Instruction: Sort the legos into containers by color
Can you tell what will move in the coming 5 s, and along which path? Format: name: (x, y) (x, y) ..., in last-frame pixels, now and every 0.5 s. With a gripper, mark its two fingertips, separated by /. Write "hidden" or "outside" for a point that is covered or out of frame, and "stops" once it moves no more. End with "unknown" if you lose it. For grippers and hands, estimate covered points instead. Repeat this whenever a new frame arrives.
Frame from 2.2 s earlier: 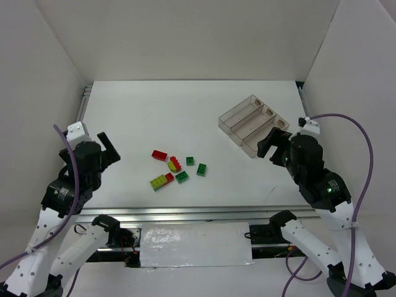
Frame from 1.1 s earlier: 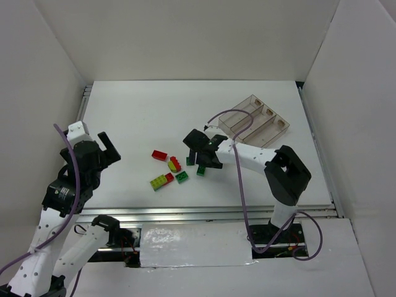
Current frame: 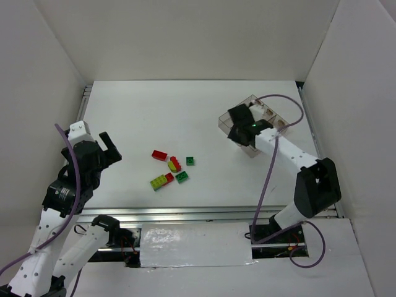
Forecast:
small green square brick: (190, 161) (190, 161) (190, 161) (190, 161) (190, 161) (192, 161) hidden (257, 136) hidden (261, 143) (261, 143)
robot's right gripper: (233, 137)/(241, 140) (258, 134)/(265, 138) (250, 129)/(268, 138) (185, 139)/(205, 139) (183, 153)/(200, 152) (190, 162)/(198, 161) (235, 129)/(243, 132) (251, 130)/(269, 138) (183, 161)/(203, 156) (175, 177)/(191, 166) (179, 180)/(188, 174)

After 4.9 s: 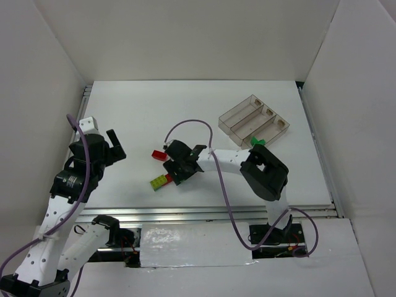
green rectangular brick: (182, 177) hidden hidden hidden hidden (266, 140) hidden (268, 137) stops
red rectangular brick: (159, 155) (159, 155) (159, 155) (159, 155) (159, 155) (159, 155) (159, 155) (159, 155) (159, 155) (159, 155) (164, 148)
robot's left gripper: (96, 155)/(120, 146) (96, 155)/(120, 146) (96, 155)/(120, 146) (98, 154)/(121, 146) (98, 153)/(122, 146) (99, 153)/(122, 145) (105, 154)/(129, 147) (139, 155)/(159, 149) (149, 151)/(168, 149) (150, 155)/(167, 153) (155, 156)/(163, 154)
robot's right gripper: (177, 182)/(189, 173) (188, 174)/(198, 169) (254, 129)/(264, 133) (253, 136)/(264, 140) (255, 138)/(266, 142) (252, 128)/(270, 136) (217, 136)/(238, 139) (207, 157)/(228, 157) (209, 167)/(229, 166) (207, 169)/(227, 167) (207, 169)/(227, 168)

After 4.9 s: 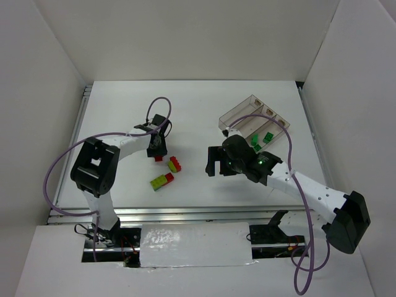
red rectangular brick: (158, 156) (178, 128) (216, 127) (245, 130) (249, 127) stops
long red studded brick: (176, 163) (176, 163) (176, 163) (176, 163) (176, 163) (176, 163) (176, 164) (184, 166) hidden (201, 155) hidden
rounded lime brick: (172, 166) (172, 166) (172, 166) (172, 166) (172, 166) (172, 166) (173, 167) (180, 168) (193, 160) hidden hidden
robot's left gripper: (155, 156)/(163, 155) (167, 133)/(175, 131) (235, 112)/(242, 115) (239, 119)/(256, 125) (191, 116)/(212, 113) (125, 161)/(146, 151) (108, 166)/(129, 154) (118, 166)/(139, 156) (166, 156)/(182, 149) (194, 158)/(205, 153) (199, 157)/(205, 154)
robot's right gripper: (207, 169)/(227, 168) (213, 162)/(234, 163) (236, 153)/(256, 159) (243, 159)/(264, 165) (227, 162)/(248, 163) (175, 168)/(195, 162) (165, 168)/(181, 161) (179, 169)/(189, 165) (194, 162)/(204, 157) stops

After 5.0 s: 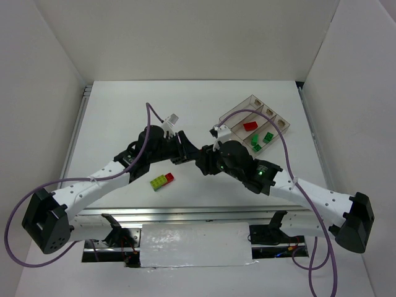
red rectangular brick: (251, 126) (251, 126) (251, 126) (251, 126) hidden (251, 126) (250, 127) (245, 130) stops
long red studded brick: hidden hidden (207, 166) (208, 170) (219, 150) (244, 127) (255, 118) (258, 117) stops
rounded lime brick: hidden hidden (201, 169) (201, 173) (193, 165) (183, 161) (180, 160) (201, 137) hidden (238, 119) (240, 120)
robot's left gripper: (199, 157)/(205, 154) (200, 156)/(205, 157) (202, 164)/(204, 169) (203, 165)/(204, 171) (194, 158)/(197, 165) (178, 152)/(185, 155) (174, 154)/(181, 157) (178, 146)/(186, 148) (228, 100)/(236, 102) (228, 101)/(244, 106) (195, 102)/(215, 105)
robot's right gripper: (196, 162)/(206, 158) (203, 166)/(216, 157) (207, 177)/(211, 164) (206, 174)/(206, 168) (213, 165)/(215, 159) (252, 122)/(258, 126) (253, 115)/(259, 119) (249, 117)/(266, 128) (257, 131)/(275, 141) (255, 141)/(273, 149) (243, 146)/(260, 153)

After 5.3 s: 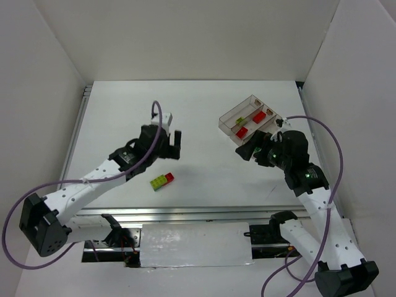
long lime brick: (158, 182) (158, 182) (159, 182) (163, 182) (188, 176) (201, 177) (203, 181) (203, 176) stops
curved red brick: (168, 178) (168, 178) (168, 178) hidden (197, 169) (212, 172) (213, 175) (213, 169) (213, 165) (215, 165) (217, 168)
bright green square brick: hidden hidden hidden hidden (200, 182) (203, 186) (206, 190) (207, 185) stops
robot's left gripper: (157, 142)/(179, 146) (147, 172)/(168, 174) (149, 180)/(165, 181) (157, 179)/(166, 180) (188, 168)/(194, 171) (201, 175)/(202, 180) (203, 177)/(204, 182) (203, 173)/(204, 178) (201, 168)/(203, 173) (205, 170)/(206, 175) (206, 172)/(207, 177)
robot's right gripper: (237, 148)/(254, 153) (224, 160)/(240, 161) (224, 159)/(240, 160) (223, 159)/(240, 160) (219, 159)/(231, 158) (219, 166)/(221, 157) (220, 173)/(219, 162) (220, 165)/(223, 155) (223, 164)/(228, 153) (216, 178)/(214, 163) (213, 171)/(212, 165)

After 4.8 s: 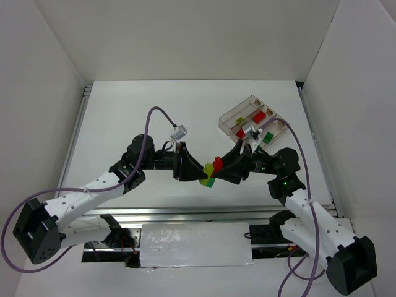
long lime brick: (206, 174) (204, 175) (193, 168) (184, 167) (182, 164) (192, 161) (193, 161) (192, 161) (181, 153) (180, 153) (189, 138)
curved red brick: (217, 166) (217, 169) (237, 120) (249, 120) (253, 126) stops
bright green square brick: (210, 183) (207, 183) (197, 175) (189, 174) (187, 171) (198, 167) (199, 167) (200, 165) hidden (267, 131) (267, 132)
robot's left gripper: (206, 171)/(207, 176) (203, 171)/(204, 176) (191, 162)/(195, 167) (179, 165)/(184, 170) (179, 162)/(184, 167) (191, 157)/(192, 163) (193, 157)/(193, 164) (191, 157)/(192, 163) (178, 149)/(182, 154) (176, 152)/(182, 155) (188, 133)/(195, 135)
robot's right gripper: (213, 173)/(212, 164) (214, 172)/(214, 166) (231, 120)/(237, 122) (251, 117)/(257, 121) (238, 114)/(255, 123) (207, 177)/(204, 161) (200, 176)/(197, 163) (197, 170)/(197, 164) (241, 133)/(247, 136) (266, 129)/(273, 135) (259, 121)/(275, 134)

